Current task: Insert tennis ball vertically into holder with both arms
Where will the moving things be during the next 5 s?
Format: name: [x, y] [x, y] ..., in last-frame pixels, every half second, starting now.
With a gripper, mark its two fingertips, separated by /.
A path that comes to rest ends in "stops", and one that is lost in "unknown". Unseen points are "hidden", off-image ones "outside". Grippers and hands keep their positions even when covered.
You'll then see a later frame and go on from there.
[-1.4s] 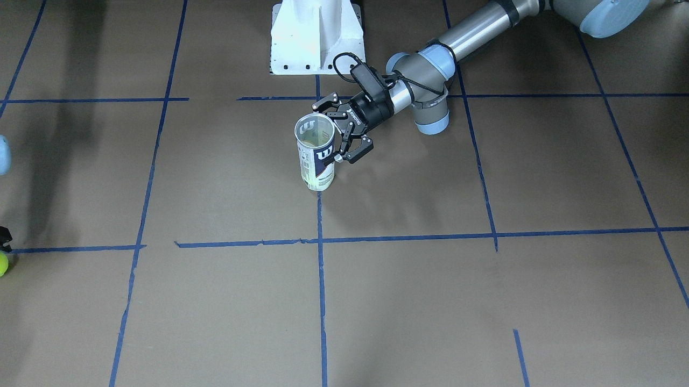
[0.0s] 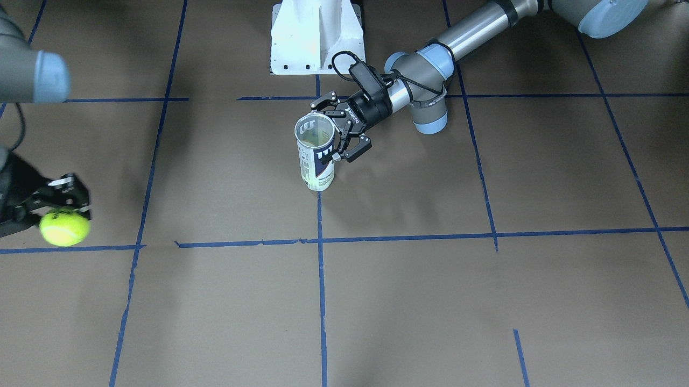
yellow tennis ball: [65, 227] [176, 179] [236, 150] [268, 131] [299, 111] [307, 125] [312, 141] [317, 154] stops
robot's right gripper: [97, 218]/[63, 230] [216, 175]/[185, 182] [273, 124]/[241, 129] [304, 106]/[272, 110] [321, 101]/[289, 105] [329, 103]/[297, 105] [334, 106]/[300, 108] [340, 103]/[294, 107] [340, 102]/[294, 106] [335, 106]/[288, 110] [309, 121]/[260, 127]

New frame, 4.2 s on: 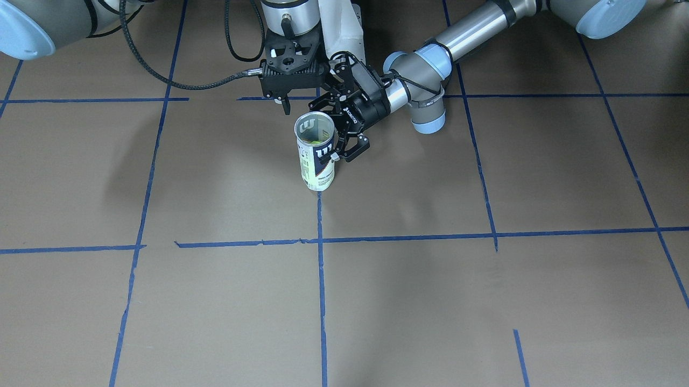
robot's left gripper: [318, 162]/[299, 133] [320, 160]/[299, 130] [317, 152]/[296, 120] [313, 141]/[291, 107] [330, 153]/[303, 118] [391, 188]/[355, 157] [478, 235]/[435, 207] [620, 274]/[567, 248] outside/[673, 221] outside outside
robot's right gripper: [339, 102]/[292, 106] [326, 112]/[279, 116] [290, 130]/[240, 137] [248, 145]/[197, 155] [169, 169]/[114, 184] [68, 181]/[7, 201] outside outside outside outside outside

